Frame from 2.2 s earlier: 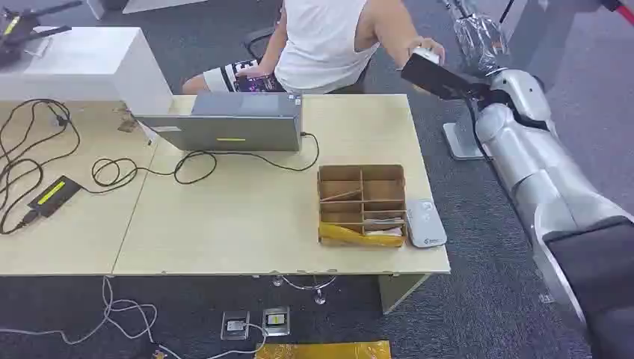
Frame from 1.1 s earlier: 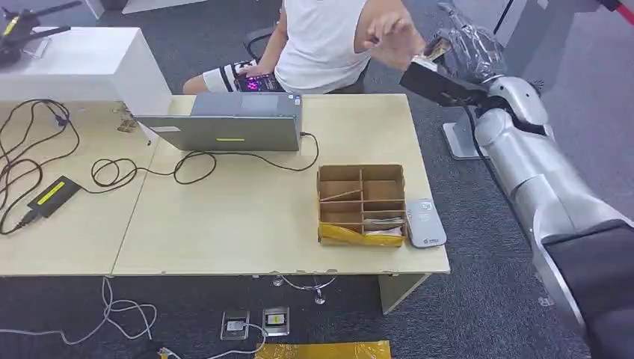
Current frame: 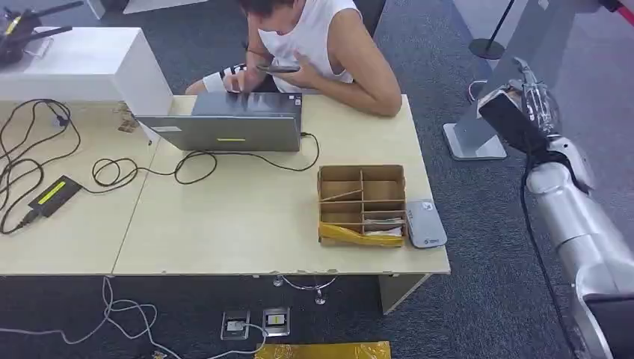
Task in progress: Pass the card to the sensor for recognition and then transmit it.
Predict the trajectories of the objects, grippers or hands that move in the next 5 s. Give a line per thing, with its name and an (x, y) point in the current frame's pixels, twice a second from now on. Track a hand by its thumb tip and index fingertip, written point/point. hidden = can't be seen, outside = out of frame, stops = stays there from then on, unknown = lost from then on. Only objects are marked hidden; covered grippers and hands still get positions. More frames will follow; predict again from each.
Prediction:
gold and white card: (498, 93) (511, 163) (482, 191) (453, 212) (442, 216) (435, 218) (443, 218) (453, 212) (461, 178) (451, 131) (440, 84)
robot hand: (507, 103)/(503, 87) (516, 173)/(510, 157) (488, 198)/(480, 185) (457, 220)/(450, 206) (446, 223)/(439, 208) (439, 226)/(432, 210) (447, 226)/(439, 211) (457, 221)/(449, 206) (464, 186)/(458, 171) (453, 140)/(447, 122) (442, 94)/(437, 72)
human hand on the left: (241, 87)/(230, 91) (243, 93)/(248, 101) (247, 91)/(247, 99) (254, 86)/(244, 94) (254, 87)/(246, 96) (255, 87)/(248, 98) (255, 87)/(247, 98) (256, 86)/(244, 95) (257, 81)/(246, 92) (257, 54)/(256, 70) (258, 27)/(266, 49)
human hand on the right: (274, 74)/(294, 54) (272, 75)/(292, 54) (272, 75)/(293, 53) (272, 74)/(292, 53) (272, 74)/(292, 53) (271, 73)/(292, 53) (271, 72)/(293, 52) (272, 71)/(294, 52) (281, 72)/(302, 58) (322, 82)/(338, 82) (362, 91)/(374, 107)

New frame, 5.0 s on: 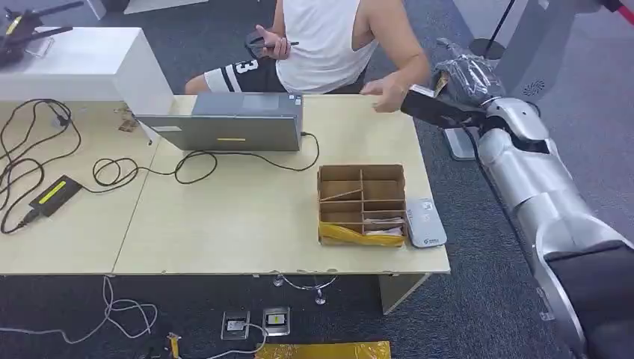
gold and white card: (440, 84) (407, 105) (361, 127) (356, 123) stops
robot hand: (442, 94)/(437, 72) (432, 104)/(429, 74) (420, 111)/(426, 59) (382, 118)/(402, 61) (373, 165)/(389, 107) (363, 210)/(368, 146) (365, 219)/(370, 159) (368, 227)/(373, 172) (372, 232)/(376, 178) (376, 236)/(380, 182) (378, 236)/(382, 192)
human hand on the left: (258, 27)/(266, 49) (259, 33)/(268, 52) (259, 38)/(268, 56) (263, 40)/(271, 59) (259, 45)/(252, 62) (247, 26)/(244, 44) stops
human hand on the right: (362, 91)/(374, 107) (393, 97)/(404, 105) (371, 112)/(371, 120) (344, 97)/(352, 109) (325, 90)/(325, 98) (321, 81)/(321, 90) (320, 83)/(320, 92) (319, 85)/(318, 94) stops

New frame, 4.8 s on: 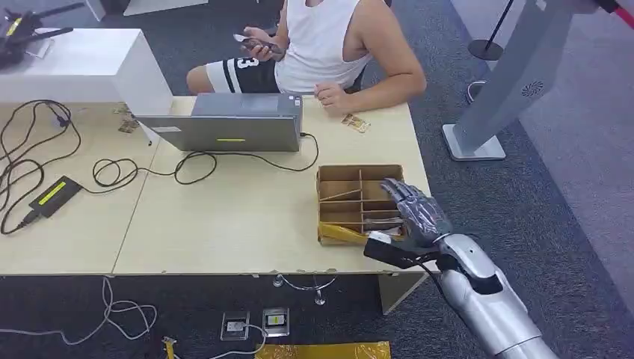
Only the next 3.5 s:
gold and white card: (383, 221) (384, 221) (386, 221) (397, 197) (442, 105) (447, 87) (438, 100) hidden
robot hand: (377, 237)/(381, 183) (380, 233)/(382, 205) (385, 229)/(379, 218) (400, 204)/(394, 192) (452, 111)/(445, 92) (452, 96)/(445, 76) (440, 109)/(436, 82) (429, 115)/(438, 57)
human hand on the left: (245, 30)/(243, 48) (245, 31)/(244, 49) (246, 32)/(244, 50) (247, 33)/(245, 50) (252, 35)/(251, 52) (257, 26)/(255, 45) (254, 31)/(253, 51) (251, 41)/(253, 59)
human hand on the right: (317, 86)/(316, 95) (314, 89)/(318, 96) (313, 90)/(318, 97) (315, 89)/(319, 96) (339, 84)/(345, 90) (412, 85)/(438, 84) (411, 103)/(427, 104) (400, 112)/(409, 119)

